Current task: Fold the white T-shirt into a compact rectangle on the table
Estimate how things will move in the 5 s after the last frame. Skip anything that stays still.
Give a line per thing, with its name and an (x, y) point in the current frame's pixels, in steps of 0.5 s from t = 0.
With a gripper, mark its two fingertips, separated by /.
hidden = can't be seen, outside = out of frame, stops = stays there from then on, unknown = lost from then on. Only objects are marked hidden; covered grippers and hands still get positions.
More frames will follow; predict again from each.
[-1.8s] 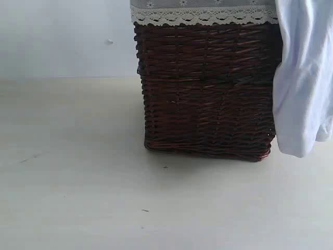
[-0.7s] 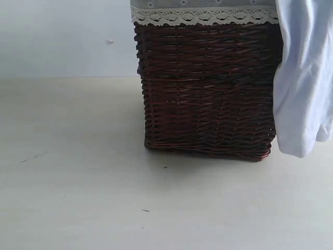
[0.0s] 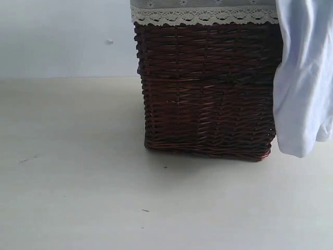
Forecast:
white T-shirt with red lettering: (305, 76) (305, 76) (303, 73) (307, 71) (317, 69) (326, 51) hidden hidden hidden (265, 110) (263, 163)
robot's right gripper: outside (329, 2)/outside (303, 22)/outside (322, 16)/(327, 14) outside outside outside outside outside outside (331, 64)/outside

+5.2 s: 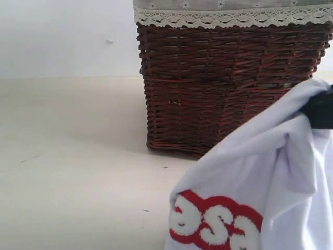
white T-shirt with red lettering: (265, 190) (259, 146) (245, 109) (258, 113) (302, 132) (248, 152) (119, 116) (206, 188) stops
dark wicker basket: (226, 77) (227, 75) (218, 63) stops
robot's right gripper: (294, 113)/(297, 110) (281, 42)/(285, 40) (258, 6)/(262, 4) outside outside (257, 135)/(257, 130) outside (272, 162)/(284, 146) (274, 126)/(306, 101) (264, 128)/(296, 106) (262, 130)/(293, 110)

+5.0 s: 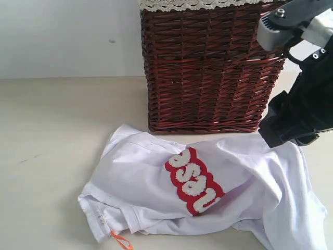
white T-shirt with red lettering: (206, 187) (206, 187) (206, 187) (209, 187) (221, 187) (200, 189) (198, 197) stops
robot's left gripper: outside outside (95, 204)/(118, 233) (130, 196)/(136, 204) (142, 188)/(143, 189) (72, 109)/(84, 117) (42, 148)/(71, 152) (22, 212)/(49, 221) (36, 230)/(63, 233) (75, 220)/(97, 225) (90, 218)/(109, 229)
robot's right gripper: (262, 130)/(293, 110) (260, 129)/(291, 110) (260, 129)/(290, 110) (259, 129)/(289, 109) (258, 128)/(289, 108) (258, 127)/(288, 107) stops

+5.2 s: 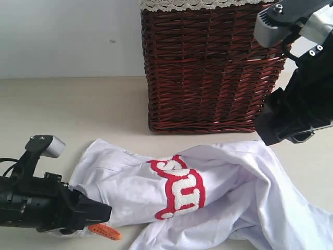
white T-shirt with red lettering: (199, 197) (187, 190) (133, 161) (84, 147) (88, 152) (84, 157) (75, 171) (71, 169) (68, 167) (70, 168) (73, 170)
robot's left gripper: (100, 212)/(112, 217) (110, 171)/(112, 171) (77, 69)/(79, 68) (49, 15)/(51, 14) (79, 37)/(81, 36) (78, 44)/(79, 43) (22, 64)/(24, 64) (18, 64)/(20, 64) (19, 64)/(21, 64) (25, 68)/(27, 69) (20, 72)/(22, 73)
robot's right gripper: (256, 126)/(287, 106) (257, 126)/(287, 106) (254, 131)/(282, 110) (161, 212)/(171, 164) (74, 227)/(110, 173) (62, 190)/(73, 181) (49, 206)/(51, 203) (50, 183)/(82, 151) outside/(27, 190) outside/(10, 238) (112, 217)/(113, 216)

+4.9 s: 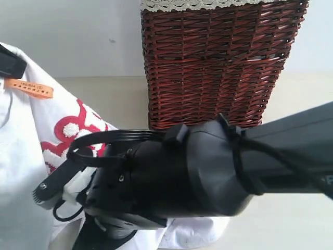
white T-shirt with red lettering: (73, 169) (75, 172) (83, 163) (148, 139) (152, 159) (121, 190) (111, 203) (107, 208) (107, 208) (107, 208) (109, 210)
robot's left gripper: (19, 68)/(21, 69) (34, 78)/(35, 78) (50, 99)/(51, 100) outside (138, 10)/(139, 10) (23, 142)/(31, 145) outside/(29, 78) (36, 162)/(50, 182) outside outside outside
robot's right gripper: (104, 228)/(104, 227) outside/(41, 197) (95, 211)/(130, 179) (328, 126)/outside outside outside (305, 215)/(316, 198) (291, 164)/(292, 163) (296, 139)/(296, 138) (283, 121)/(284, 121) (267, 118)/(267, 118)

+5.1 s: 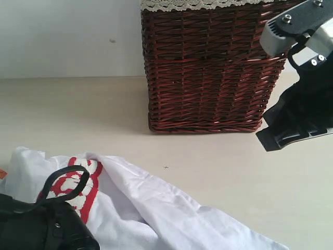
white T-shirt with red lettering: (109, 211) (109, 211) (109, 211) (99, 213) (99, 213) (99, 213) (97, 213) (94, 214) (90, 216) (111, 215) (133, 214)
robot's left gripper: outside outside outside outside (35, 229)/(43, 240) (5, 191)/(39, 199) (18, 217)/(20, 218) (6, 188)/(29, 198) (33, 122)/(39, 123) (54, 137)/(60, 139) (67, 166)/(72, 168)
robot's right gripper: (267, 119)/(267, 119) (267, 120)/(268, 120) (267, 121)/(267, 121) (267, 121)/(268, 121) (263, 125)/(263, 125) (260, 127)/(260, 127) (260, 128)/(260, 128) (238, 226)/(238, 226) outside (277, 204)/(278, 204) (257, 163)/(257, 162)

